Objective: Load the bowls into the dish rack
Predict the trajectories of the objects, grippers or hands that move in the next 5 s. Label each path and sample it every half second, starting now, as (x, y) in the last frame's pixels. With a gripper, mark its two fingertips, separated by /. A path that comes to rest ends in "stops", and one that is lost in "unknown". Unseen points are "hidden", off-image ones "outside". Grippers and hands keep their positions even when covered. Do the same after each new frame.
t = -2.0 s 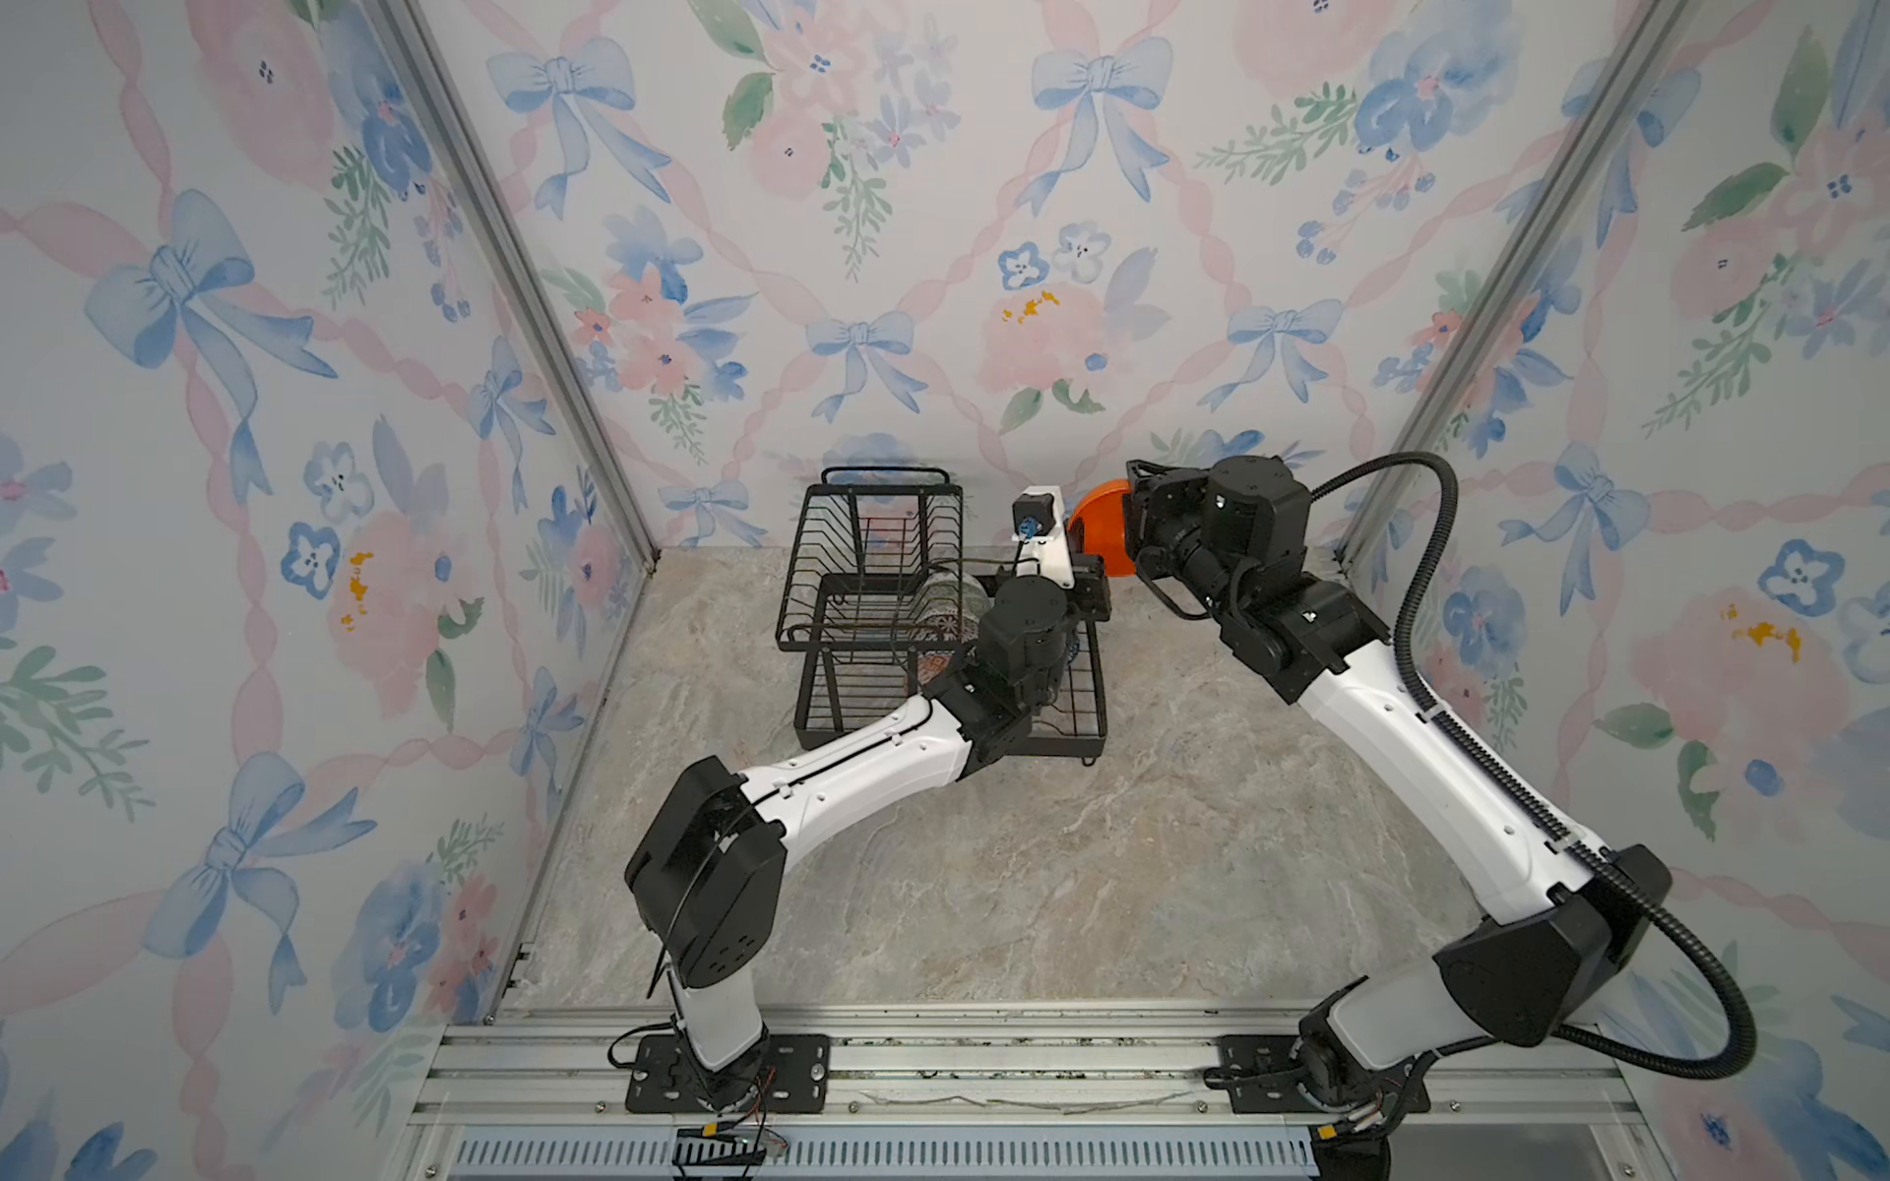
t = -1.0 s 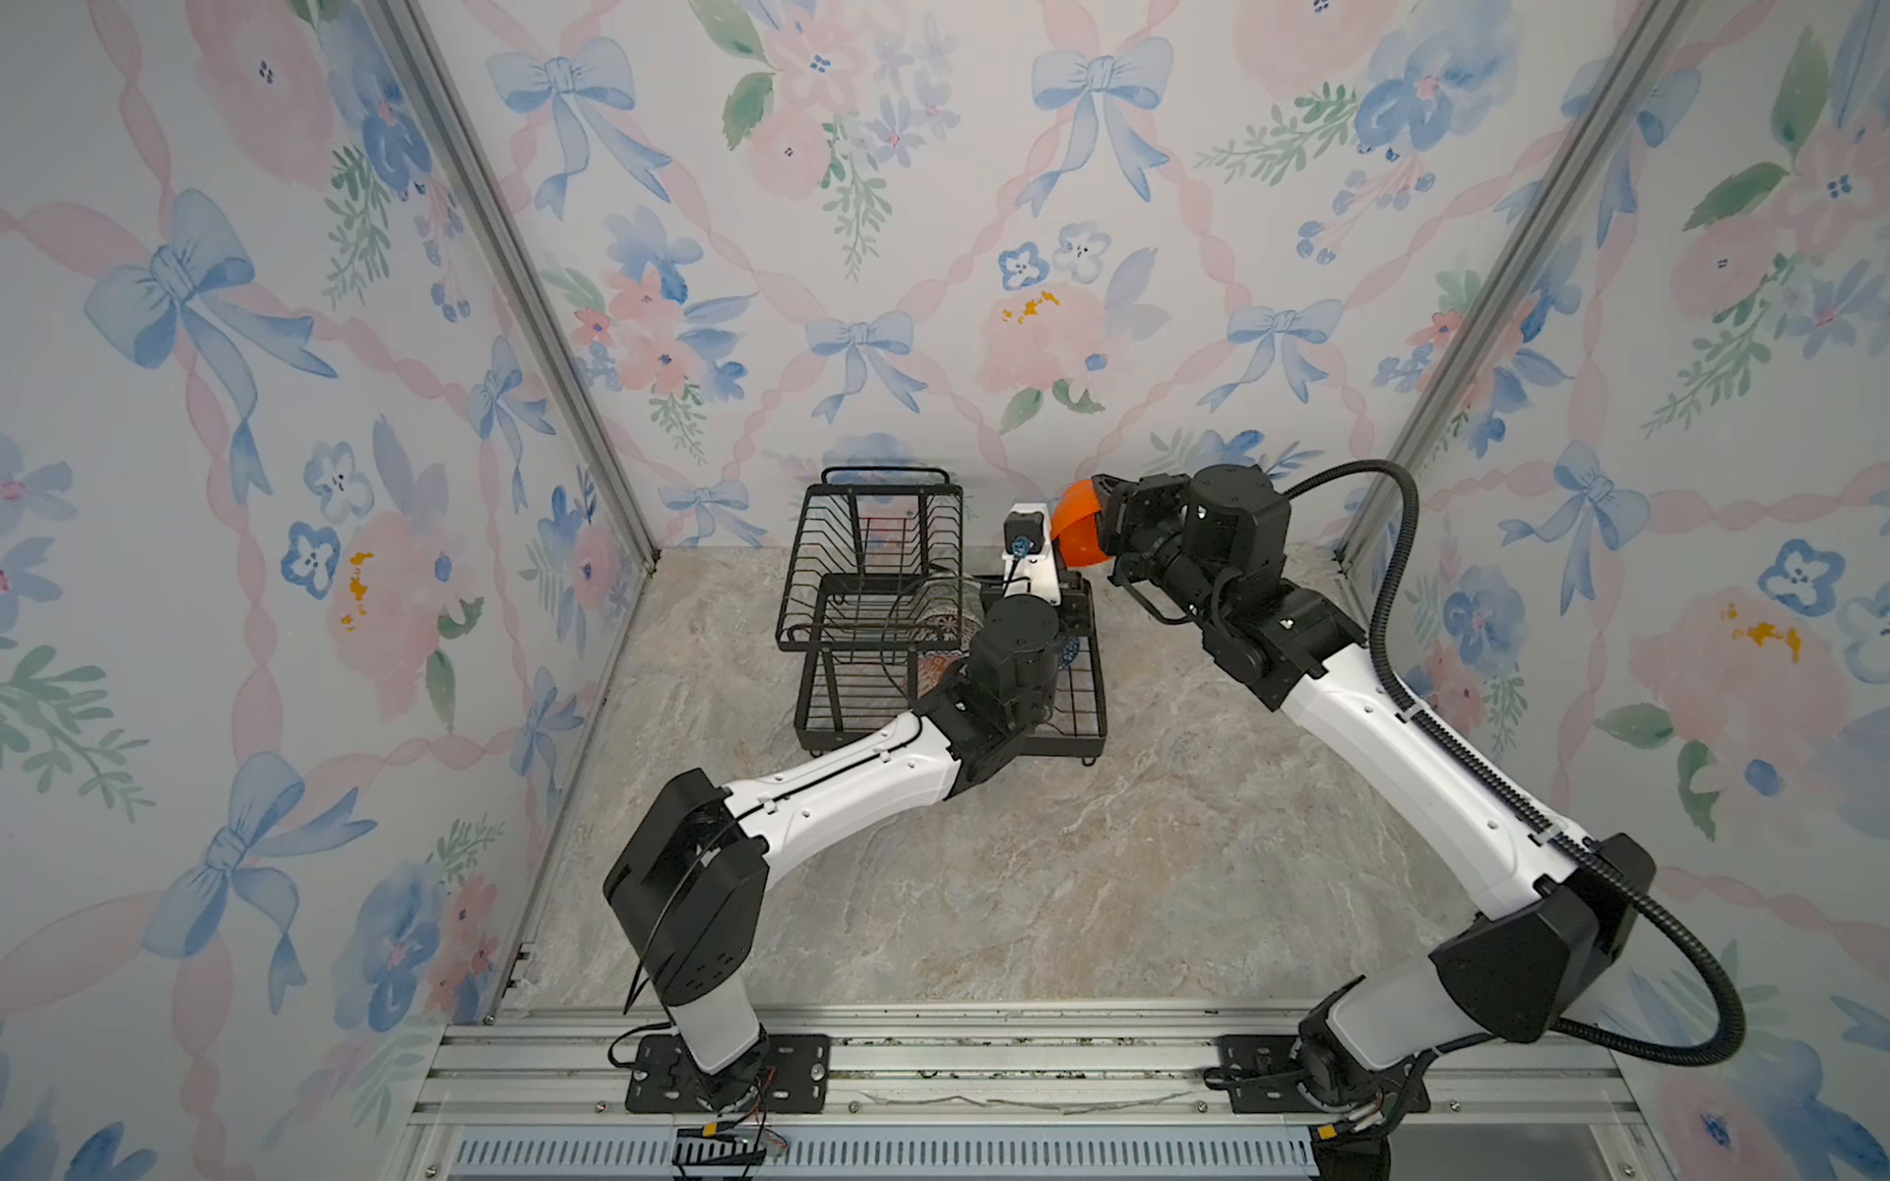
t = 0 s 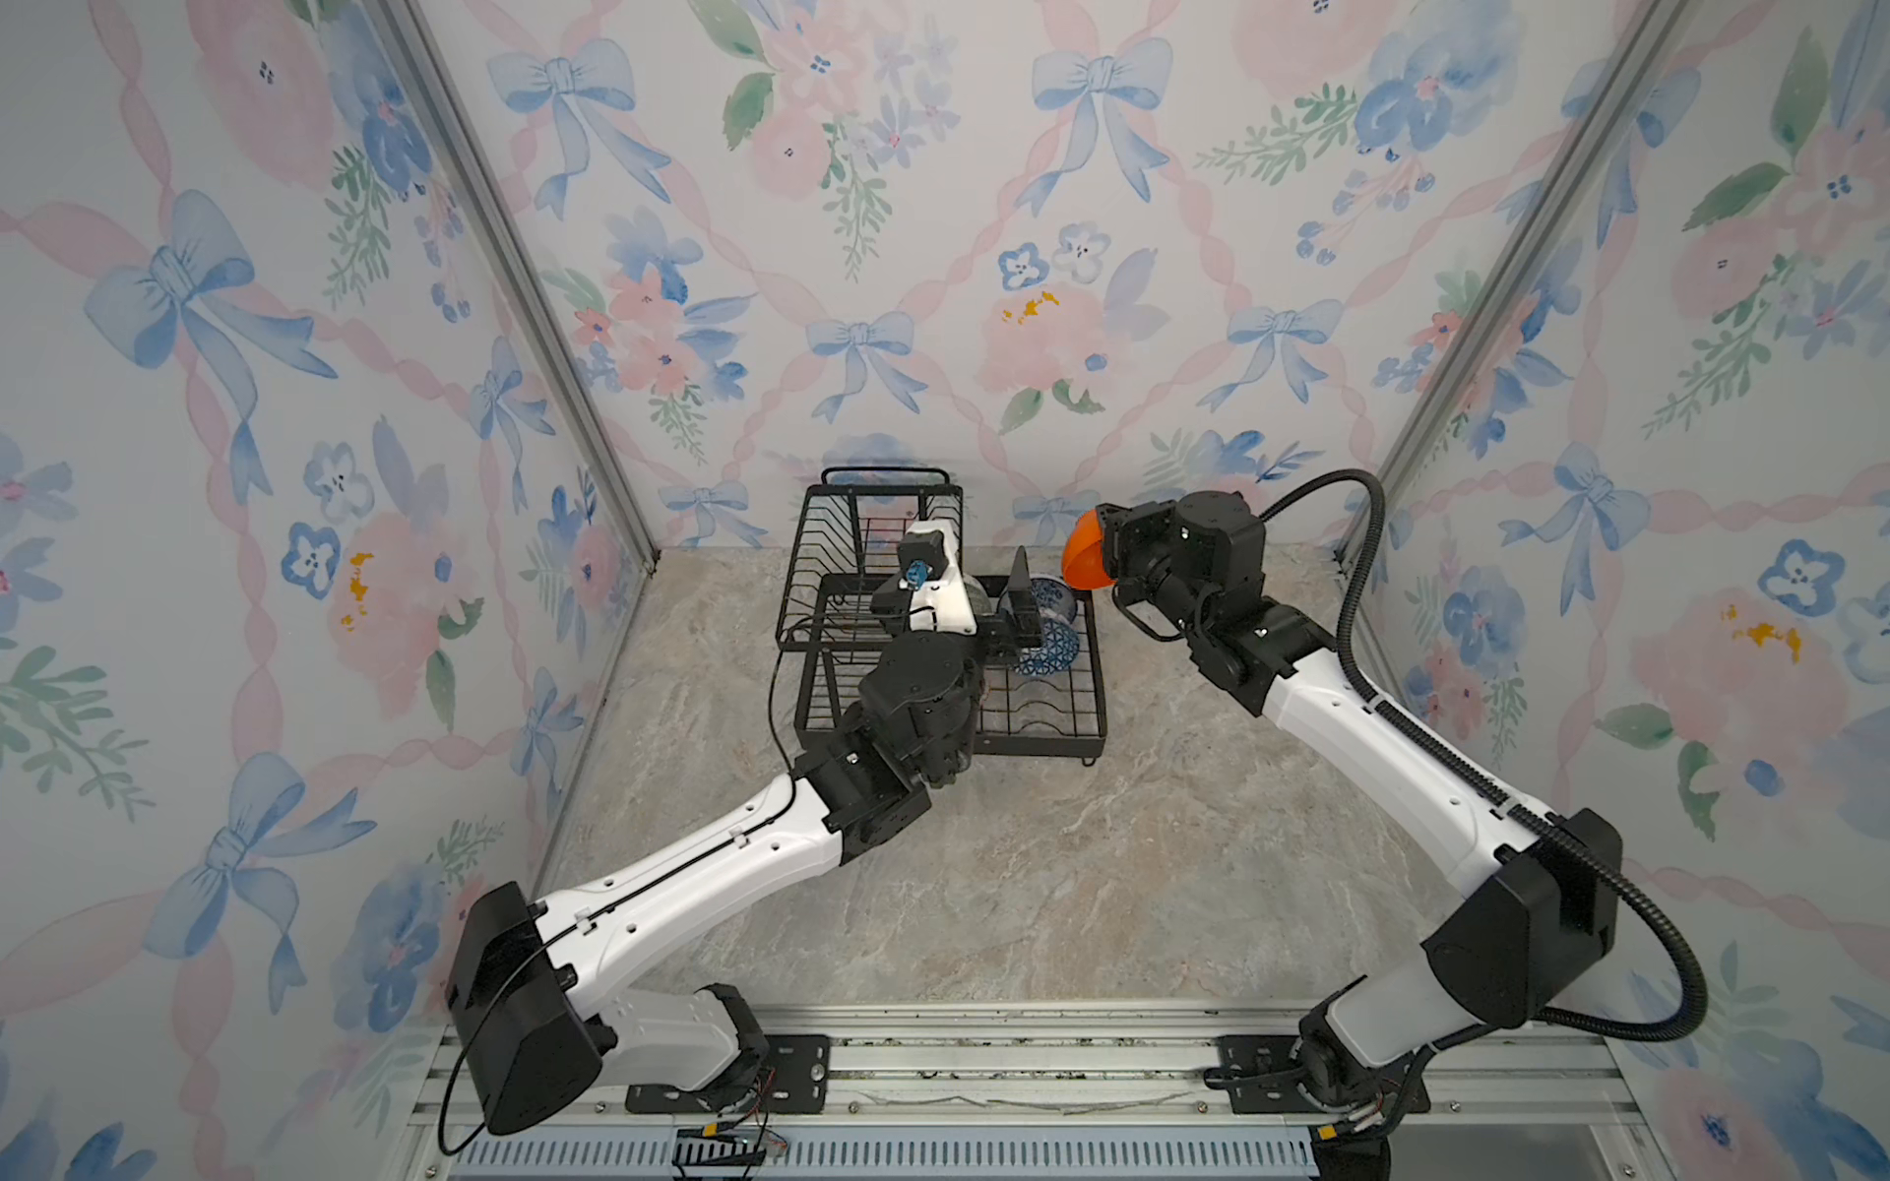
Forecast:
orange bowl: (1090, 549) (1060, 608) (1039, 645) (1031, 661) (1022, 676) (1022, 687) stops
robot's left gripper: (925, 555)/(1022, 551) (909, 567)/(995, 573) (910, 603)/(990, 624) (914, 608)/(993, 633) (915, 614)/(993, 641) (934, 624)/(1011, 659) stops
robot's right gripper: (1102, 506)/(1102, 513) (1060, 572)/(1061, 579) (1041, 608)/(1043, 613) (1025, 628)/(1028, 633) (1010, 638)/(1012, 643) (1012, 644)/(1014, 649) (1010, 644)/(1012, 649) (1017, 650)/(1019, 655) (1024, 653)/(1026, 659) (1024, 660)/(1027, 670) (1024, 662)/(1029, 676)

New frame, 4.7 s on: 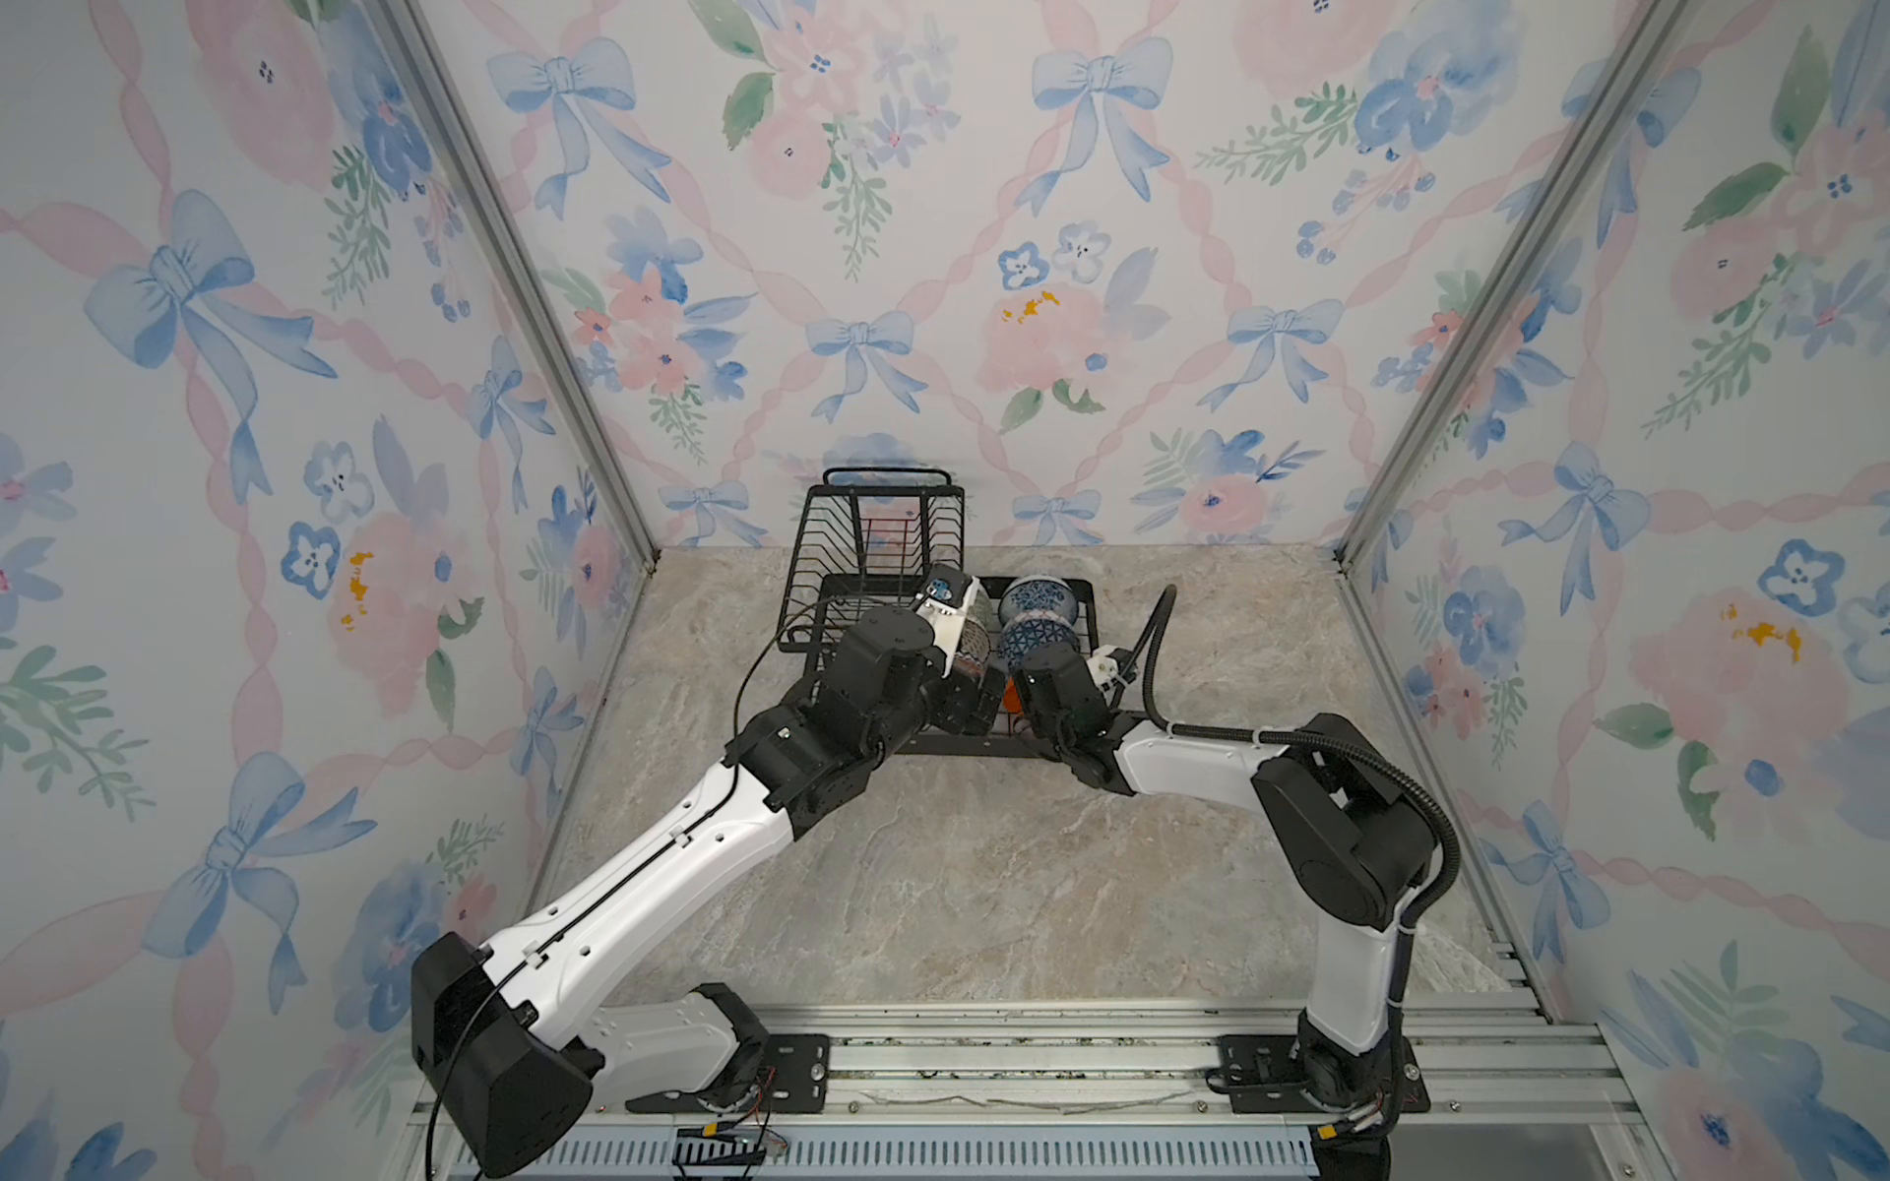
robot's left gripper: (927, 629)/(1006, 665) (923, 631)/(1003, 667) (923, 631)/(1003, 667) (923, 631)/(1002, 667) (915, 629)/(995, 660) (882, 622)/(964, 641) (773, 586)/(864, 585) (654, 693)/(738, 663) (650, 780)/(723, 746) (664, 752)/(734, 720) (680, 735)/(752, 709)
robot's right gripper: (1024, 661)/(1028, 672) (1025, 662)/(1030, 676) (1027, 661)/(1033, 679) (1032, 656)/(1040, 677) (1038, 647)/(1048, 672) (1048, 633)/(1065, 663) (1064, 622)/(1114, 666) (1198, 627)/(1268, 667) (1282, 673)/(1359, 712) (1303, 713)/(1378, 745) (1249, 714)/(1325, 730)

